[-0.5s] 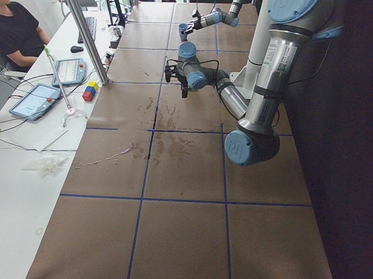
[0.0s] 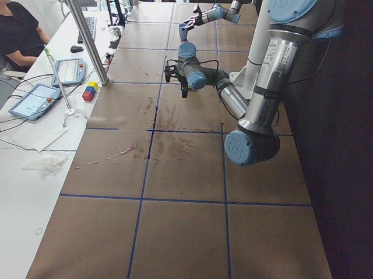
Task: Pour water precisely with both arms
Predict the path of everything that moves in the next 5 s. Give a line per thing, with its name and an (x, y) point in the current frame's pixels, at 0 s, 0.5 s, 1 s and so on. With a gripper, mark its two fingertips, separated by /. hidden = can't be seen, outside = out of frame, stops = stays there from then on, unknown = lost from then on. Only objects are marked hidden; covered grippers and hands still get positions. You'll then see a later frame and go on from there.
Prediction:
light green bowl: (188, 81) (188, 81) (188, 81) (188, 81) (188, 81) (187, 81) (187, 81) (185, 80) (182, 79) (180, 86) (179, 100)
robot's left gripper: (184, 98)/(184, 85) (184, 98)/(184, 85) (184, 97)/(184, 84) (188, 91)/(187, 79) (191, 89)/(189, 79) (193, 90)/(192, 81) (193, 89)/(192, 83) (192, 87)/(191, 84) (186, 84)/(186, 84) (183, 91)/(183, 91) (179, 107)/(179, 106)
robot's right gripper: (183, 29)/(185, 23) (183, 27)/(185, 21) (182, 24)/(183, 18) (179, 20)/(179, 13) (178, 16)/(178, 9) (179, 6)/outside outside outside outside stops

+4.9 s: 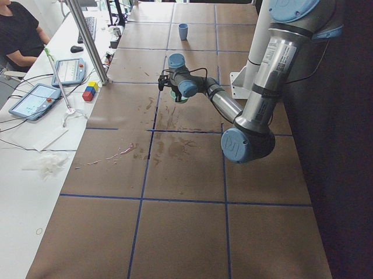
light green bowl: (180, 95) (178, 113) (176, 131) (174, 144) hidden hidden hidden hidden hidden hidden hidden
robot's left gripper: (180, 102)/(180, 102) (176, 119)/(176, 119) (173, 139)/(173, 139) (173, 154)/(173, 154) (175, 160)/(175, 160) (176, 164)/(177, 162) (171, 169)/(173, 157) (154, 170)/(159, 152) (145, 190)/(154, 170) (157, 196)/(163, 175) (174, 201)/(178, 180)
robot's right gripper: outside outside outside outside outside outside outside (190, 2)/outside (191, 1)/outside (194, 1)/outside (196, 1)/outside

